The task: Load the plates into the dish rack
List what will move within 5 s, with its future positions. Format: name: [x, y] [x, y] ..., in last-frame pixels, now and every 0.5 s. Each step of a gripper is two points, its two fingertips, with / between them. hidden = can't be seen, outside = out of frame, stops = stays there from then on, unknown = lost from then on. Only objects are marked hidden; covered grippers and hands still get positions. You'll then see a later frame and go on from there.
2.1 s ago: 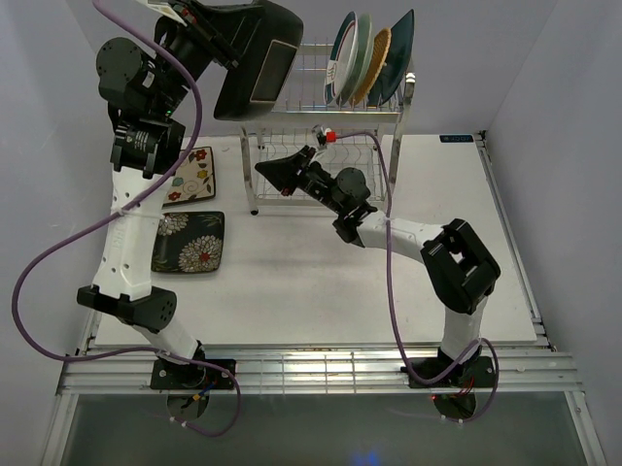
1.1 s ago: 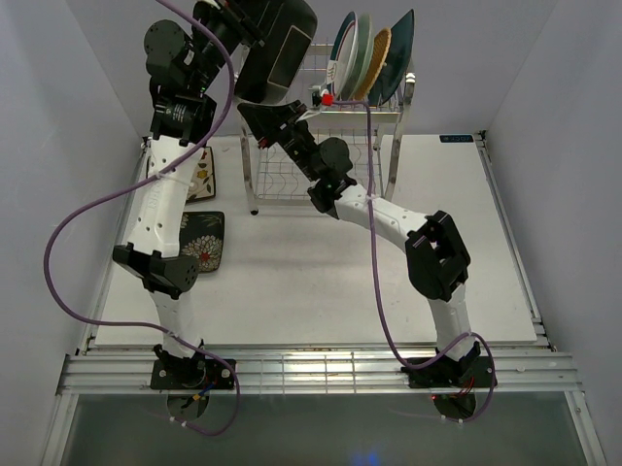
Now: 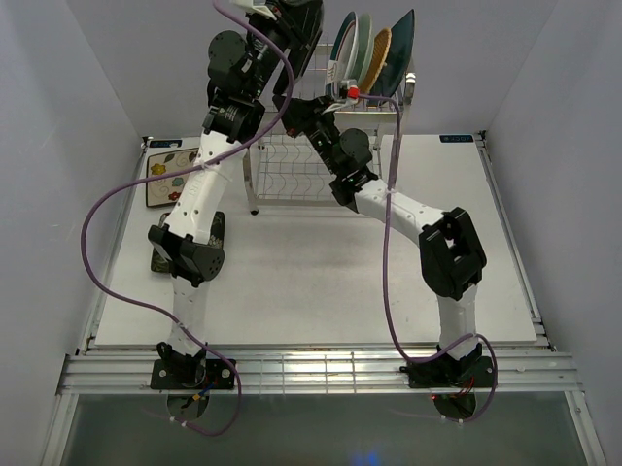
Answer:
black square floral plate: [298, 39] [293, 40] [289, 41] [284, 44] [276, 45] [272, 47] [272, 49] [272, 51] [277, 51] stops
robot's left gripper: outside outside outside [298, 0]/outside outside outside [264, 3]/[267, 2] [260, 16]/[277, 17] [263, 36]/[286, 42] [272, 43]/[297, 56] [278, 43]/[304, 56]
robot's right gripper: [276, 96]/[276, 96] [293, 96]/[294, 96] [323, 110]/[323, 110] [355, 147]/[356, 147] [359, 158]/[360, 158] [358, 168]/[358, 168] [360, 168]/[360, 168] [359, 171]/[360, 171] stops

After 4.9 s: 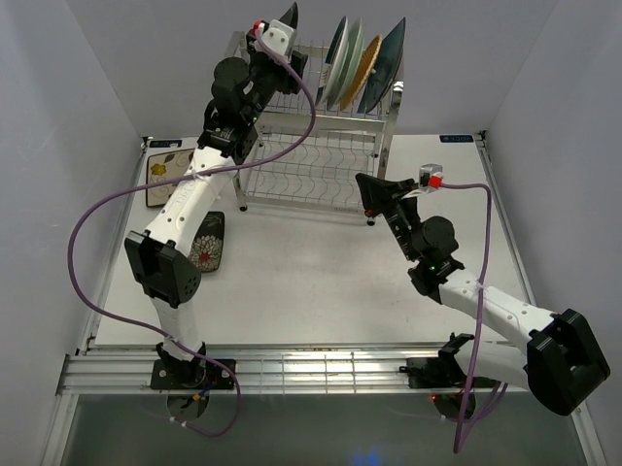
black square floral plate: [280, 51] [282, 53] [289, 55] [287, 51] [287, 43] [290, 38] [291, 30] [285, 16] [289, 15] [311, 36] [314, 43]
robot's left gripper: [280, 42]/[305, 55] [284, 54]/[295, 60] [291, 59]/[295, 61] [290, 54]/[295, 56] [292, 39]/[296, 40] [296, 39]/[299, 39] [297, 27]/[301, 27] outside outside [315, 18]/[318, 18] [319, 24]/[322, 24]
robot's right gripper: [358, 173]/[358, 173] [358, 173]/[358, 173] [358, 177]/[359, 176] [364, 179]/[365, 179] [367, 182]/[368, 182] [366, 183]/[366, 183] [364, 184]/[365, 184] [365, 184]/[365, 184] [367, 183]/[367, 183] [370, 184]/[370, 184] [378, 192]/[378, 192]

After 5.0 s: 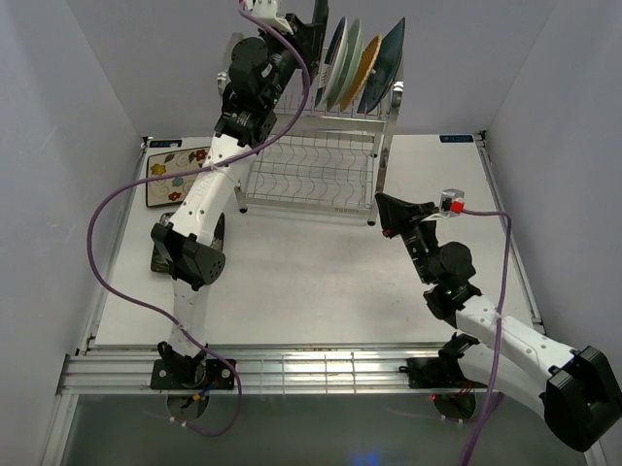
black square floral plate: [314, 43] [314, 46] [307, 46] [300, 47] [300, 51] [299, 55] [299, 55] [299, 55] [301, 55] [308, 53] [310, 52]
robot's left gripper: [319, 24]/[322, 24] [320, 28]/[323, 28] [300, 29]/[303, 29] [297, 31]/[303, 31] [279, 26]/[305, 28] [240, 53]/[277, 61] [184, 127]/[228, 137] [189, 173]/[227, 177] [182, 169]/[221, 170] [187, 167]/[226, 171] [207, 169]/[242, 182]
robot's right gripper: [378, 192]/[378, 192] [384, 194]/[384, 194] [382, 194]/[383, 194] [380, 195]/[380, 195] [378, 196]/[378, 196] [376, 196]/[377, 196] [371, 193]/[397, 193] [366, 190]/[388, 191] [375, 191]/[381, 191] [385, 184]/[392, 184] [391, 180]/[411, 181]

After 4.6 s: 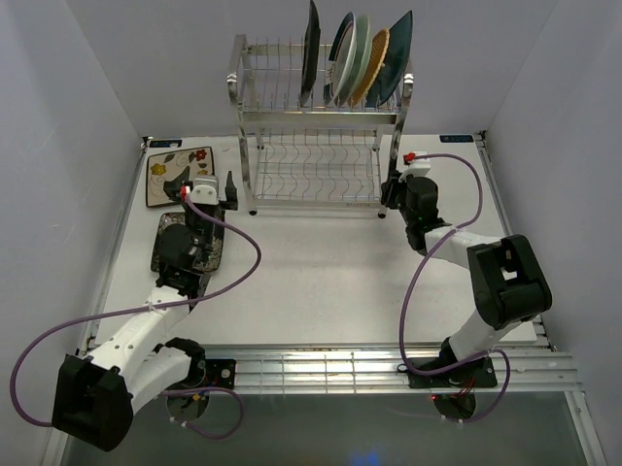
black square floral plate: [189, 242] [189, 242] [189, 242] [189, 242] [189, 242] [189, 242] [189, 242] [189, 242] [194, 239] [201, 235] [208, 231]
robot's left gripper: [190, 166]/[229, 171] [207, 170]/[242, 184] [212, 203]/[240, 222] [214, 238]/[237, 258] [201, 249]/[222, 268] [198, 251]/[217, 271] [204, 252]/[217, 267] [210, 257]/[216, 265] [212, 262]/[213, 263] [216, 256]/[217, 258] [224, 244]/[226, 245]
robot's right gripper: [384, 184]/[394, 184] [391, 180]/[411, 181] [390, 187]/[417, 188] [391, 190]/[419, 191] [389, 192]/[416, 192] stops

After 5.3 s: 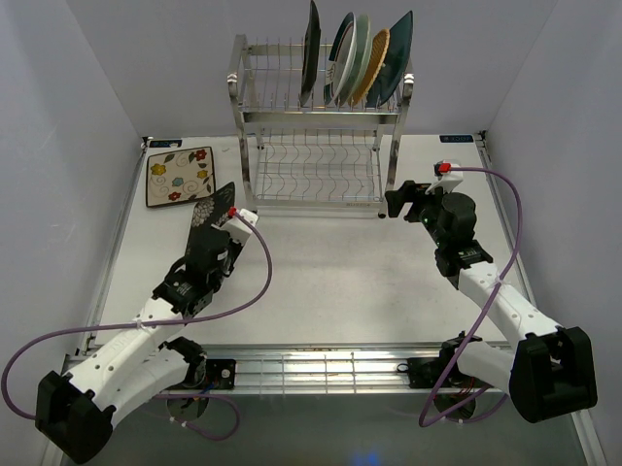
black square floral plate: [209, 223] [198, 186] [191, 133] [188, 80] [224, 40] [281, 37] [288, 38] [293, 39] [277, 42] [266, 43] [266, 32]
robot's left gripper: [225, 237]/[227, 238] [217, 206]/[219, 206] [209, 151]/[211, 152] [207, 103]/[210, 104] [235, 55]/[238, 57] [289, 51]/[291, 52] [281, 22]/[284, 23] [301, 27]/[303, 28] [273, 25]/[275, 26] [261, 39]/[263, 39] [257, 19]/[259, 20]
robot's right gripper: [387, 192]/[414, 191] [385, 193]/[412, 192] [383, 194]/[409, 192] [381, 195]/[407, 193] [380, 195]/[406, 193] [380, 195]/[405, 194] [378, 197]/[403, 196] [377, 197]/[402, 196] [379, 194]/[404, 193] [376, 194]/[400, 193] [372, 196]/[395, 194]

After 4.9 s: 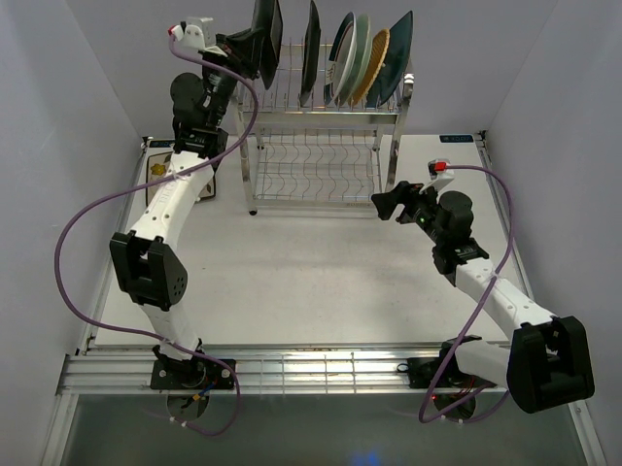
black square floral plate: [266, 35] [265, 25] [270, 34] [274, 44] [278, 50] [282, 53] stops
robot's left gripper: [258, 27]/[261, 27] [254, 14]/[256, 14] [264, 22]/[266, 22] [273, 49]/[275, 49] [270, 67]/[273, 67] [256, 53]/[270, 57] [229, 95]/[262, 105] [211, 152]/[248, 163] [202, 177]/[237, 188] [197, 190]/[224, 202] [191, 189]/[219, 198]

